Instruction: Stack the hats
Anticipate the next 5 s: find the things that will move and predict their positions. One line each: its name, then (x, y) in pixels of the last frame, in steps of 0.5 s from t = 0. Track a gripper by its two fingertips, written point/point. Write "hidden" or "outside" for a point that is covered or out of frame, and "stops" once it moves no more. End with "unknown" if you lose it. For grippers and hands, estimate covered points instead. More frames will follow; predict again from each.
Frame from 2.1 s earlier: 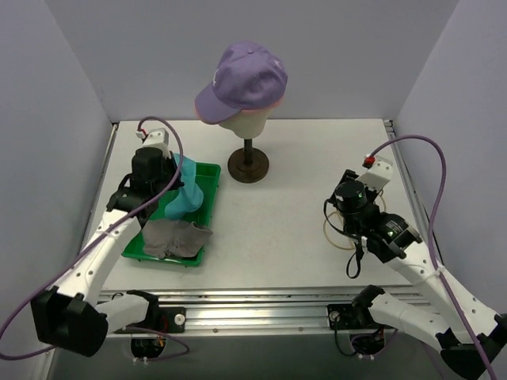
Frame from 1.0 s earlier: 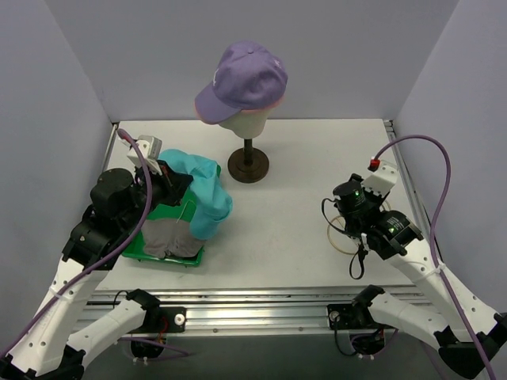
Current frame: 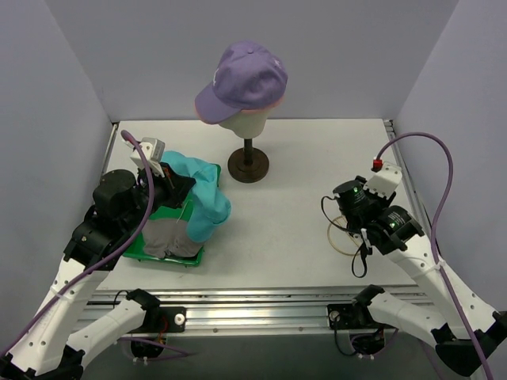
teal bucket hat: (200, 195) (210, 199) (227, 202) (242, 196) (252, 190) (258, 189) (299, 195) (321, 189) (336, 178) (338, 179) (334, 182)
gold wire hat stand: (360, 222) (349, 212) (336, 207) (331, 205) stops
robot's left gripper: (194, 179)/(194, 179) (203, 183)/(203, 183) (223, 191)/(223, 191) (238, 189)/(238, 189) (247, 178)/(247, 178) (254, 177)/(254, 177) (263, 168)/(263, 168) (292, 164)/(292, 164) (309, 154)/(309, 154) (313, 156)/(313, 156) (318, 161)/(318, 161)
robot's right gripper: (355, 200)/(370, 206) (345, 197)/(351, 198) (321, 196)/(329, 197) (308, 193)/(321, 190) (281, 206)/(289, 199) (272, 211)/(278, 205) (326, 184)/(328, 183) (352, 172)/(355, 172) (368, 159)/(372, 159) (367, 166)/(371, 166) (372, 165)/(376, 165)

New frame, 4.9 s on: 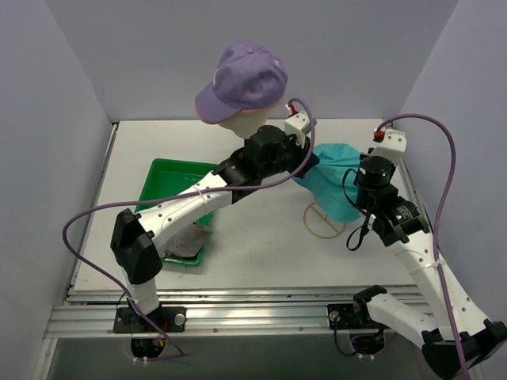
teal bucket hat: (334, 180) (334, 197) (339, 203) (341, 203) (339, 203) (335, 202) (331, 201) (329, 200) (329, 201) (329, 200) (334, 203)
robot's left gripper: (317, 159)/(317, 159) (306, 175)/(310, 177) (293, 169)/(307, 178) (276, 197)/(290, 207) (263, 206)/(278, 219) (255, 206)/(271, 219) (255, 205)/(272, 218) (277, 175)/(295, 188) (329, 170)/(345, 185) (344, 174)/(359, 188) (350, 179)/(365, 194)
robot's right gripper: (371, 165)/(374, 165) (373, 166)/(379, 168) (356, 165)/(367, 168) (382, 178)/(392, 186) (365, 201)/(374, 214) (365, 199)/(372, 211) (359, 208)/(366, 220) (359, 203)/(366, 215) (357, 203)/(364, 214) (358, 202)/(366, 213) (372, 189)/(382, 200)

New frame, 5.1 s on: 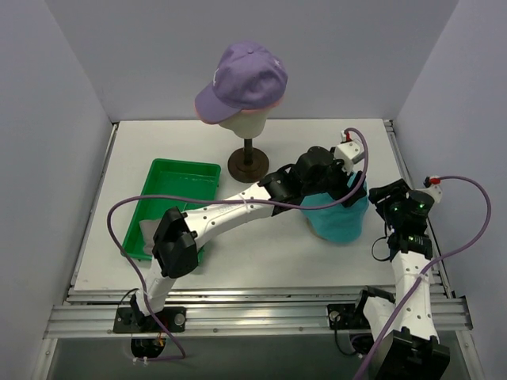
teal bucket hat: (335, 203) (334, 203) (326, 196) stops
grey bucket hat: (175, 238) (175, 238) (175, 238) (175, 238) (182, 230) (195, 218) (218, 225) (216, 230) (213, 226) (211, 226) (232, 213)
robot's left gripper: (351, 178)/(366, 194) (321, 165)/(341, 185) (183, 191)/(210, 193) (174, 217)/(198, 216) (194, 223)/(194, 223) (198, 190)/(198, 190) (212, 197)/(212, 197) (216, 192)/(216, 192) (214, 184)/(214, 184) (182, 171)/(199, 174) (168, 204)/(184, 210)
robot's right gripper: (372, 190)/(382, 201) (363, 188)/(372, 198) (352, 183)/(361, 191) (370, 178)/(381, 188) (367, 178)/(382, 186) (301, 164)/(318, 162) (236, 217)/(244, 196) (212, 258)/(216, 235) (212, 239)/(216, 232) (225, 219)/(227, 216) (230, 217)/(232, 214)

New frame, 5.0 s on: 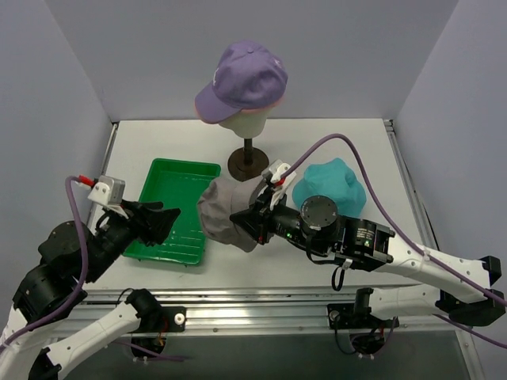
grey bucket hat: (232, 212) (238, 221) (242, 224) (253, 209) (250, 218) (242, 213) (256, 187) (276, 162) (290, 174) (303, 180) (315, 187)
robot's left gripper: (166, 202)/(181, 208) (212, 205)/(221, 210) (217, 203)/(217, 203) (217, 195)/(233, 209) (234, 205)/(234, 205) (230, 189)/(230, 189) (231, 183)/(231, 183) (257, 160)/(257, 160) (278, 160)/(278, 160) (297, 161)/(297, 161) (314, 167)/(314, 167)
robot's right gripper: (230, 217)/(232, 214) (231, 217)/(233, 214) (248, 207)/(250, 206) (249, 212)/(250, 210) (247, 217)/(249, 215) (252, 197)/(254, 195) (261, 181)/(263, 179) (289, 150)/(292, 148) (303, 154)/(311, 152) (323, 161)/(326, 161) (340, 171)/(346, 172)

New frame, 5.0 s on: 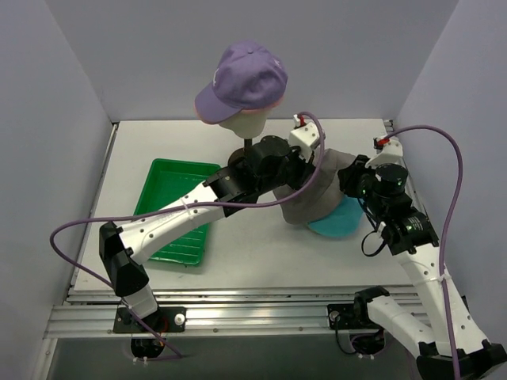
grey bucket hat: (315, 187) (321, 187) (326, 191) (327, 192) (326, 192) (326, 192) (326, 192) (327, 193) (327, 194) (328, 195) (333, 193)
robot's left gripper: (314, 167)/(314, 167) (325, 168)/(325, 168) (335, 169)/(335, 169) (340, 167)/(340, 167) (340, 167)/(340, 167) (341, 165)/(341, 165) (342, 165)/(342, 165) (343, 167)/(343, 167) (345, 167)/(345, 167) (344, 168)/(344, 168) (328, 163)/(340, 173)
robot's right gripper: (340, 171)/(346, 172) (356, 176)/(362, 178) (365, 181)/(371, 184) (360, 179)/(371, 185) (362, 178)/(369, 183) (361, 176)/(364, 178) (363, 176)/(365, 178) (358, 173)/(364, 177) (357, 174)/(363, 179) (361, 178)/(362, 179) (368, 186)/(369, 187)

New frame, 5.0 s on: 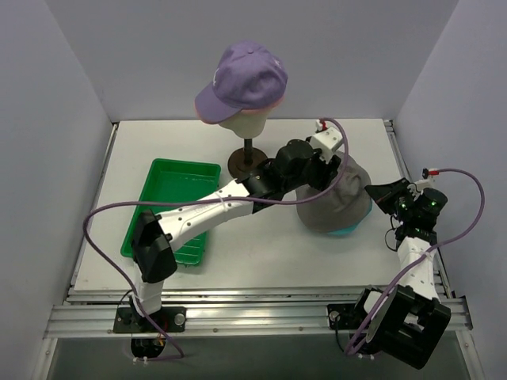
teal bucket hat: (336, 199) (334, 197) (332, 196) (333, 195) (332, 193) (331, 194) (330, 194) (329, 194) hidden hidden (324, 194)
robot's left gripper: (324, 162)/(336, 172) (275, 163)/(289, 168) (286, 170)/(299, 176) (290, 177)/(303, 184) (292, 173)/(304, 178) (303, 179)/(303, 179) (297, 181)/(297, 181) (296, 187)/(296, 187) (284, 190)/(291, 192) (296, 194)/(306, 199) (313, 213)/(323, 221)
robot's right gripper: (368, 187)/(369, 188) (365, 188)/(366, 190) (364, 186)/(365, 188) (365, 184)/(366, 186) (361, 182)/(362, 183) (358, 182)/(360, 183) (360, 182)/(361, 184) (359, 182)/(360, 184) (361, 180)/(366, 184) (356, 188)/(361, 192) (374, 174)/(382, 180)

